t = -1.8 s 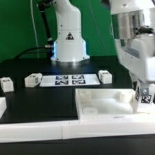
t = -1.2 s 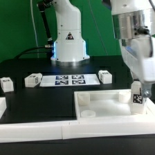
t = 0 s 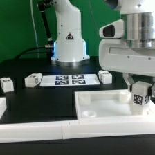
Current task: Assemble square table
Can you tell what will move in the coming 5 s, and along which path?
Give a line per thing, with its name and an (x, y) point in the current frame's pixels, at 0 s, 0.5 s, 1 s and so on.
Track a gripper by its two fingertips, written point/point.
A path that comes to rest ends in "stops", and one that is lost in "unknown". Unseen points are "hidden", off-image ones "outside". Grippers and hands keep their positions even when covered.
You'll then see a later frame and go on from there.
gripper: (136, 92)/(150, 95) (139, 92)/(148, 96) (147, 91)/(147, 96) (148, 90)/(147, 97) (139, 89)/outside (128, 92)/outside (136, 93)/(146, 97) (137, 93)/(142, 98) (140, 92)/(139, 97) (141, 90)/(139, 100) (137, 74)/(137, 83)

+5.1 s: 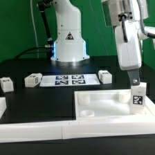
gripper: (137, 75)/(137, 83) (128, 74)/(131, 81) (126, 69)/(138, 73) (120, 71)/(141, 72) (116, 73)/(141, 72) (110, 75)/(134, 73) (110, 76)/(133, 74) (104, 74)/(125, 72) (100, 71)/(120, 71) (97, 72)/(117, 72) (99, 72)/(118, 71)

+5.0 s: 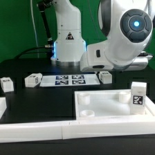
white table leg: (105, 77) (105, 77) (105, 77) (105, 77) (105, 73) (103, 58) (103, 58) (103, 49) (100, 54) (89, 66) (78, 78)
gripper: (99, 72)/(118, 71) (99, 74)/(118, 73) (99, 77)/(116, 77) (103, 77)/(111, 77) (102, 76)/(111, 76) (97, 56)/(106, 56) (99, 58)/(109, 58) (98, 45)/(110, 44) (90, 43)/(103, 42) (83, 46)/(98, 46) (71, 70)/(85, 71)

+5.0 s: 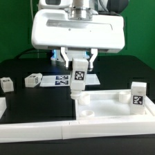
white table leg: (78, 78) (79, 84) (77, 78) (77, 83) (85, 90) (89, 92) (88, 96) (86, 97) stops
gripper: (71, 70)/(85, 71) (79, 77)/(92, 77) (68, 67)/(81, 67) (67, 76)/(81, 75) (81, 84)/(94, 83) (83, 86)/(96, 84) (80, 89)/(93, 88) (77, 92)/(95, 91) (71, 93)/(100, 91) (73, 92)/(102, 89) (79, 89)/(107, 86)

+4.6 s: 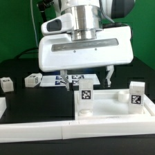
white table leg: (137, 99) (138, 99) (140, 99) (140, 99) stops
white table leg: (86, 97) (87, 97) (89, 97) (90, 97) (91, 98) (90, 98) (90, 98) (90, 98) (89, 98) (91, 99) (90, 99)
gripper: (74, 90)/(103, 87) (79, 89)/(108, 85) (84, 90)/(102, 88) (85, 89)/(98, 89) (94, 90)/(102, 93) (93, 90)/(105, 95) (77, 93)/(104, 93) (72, 94)/(103, 90) (80, 93)/(94, 92) (81, 93)/(91, 95) (84, 92)/(86, 95)

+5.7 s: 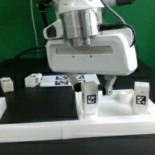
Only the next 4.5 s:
gripper: (79, 92)/(105, 94) (81, 94)/(104, 94) (85, 94)/(96, 95) (88, 94)/(90, 98) (87, 93)/(96, 99) (80, 94)/(105, 97) (79, 96)/(103, 95) (84, 96)/(96, 97) (90, 95)/(93, 99) (89, 93)/(98, 100)

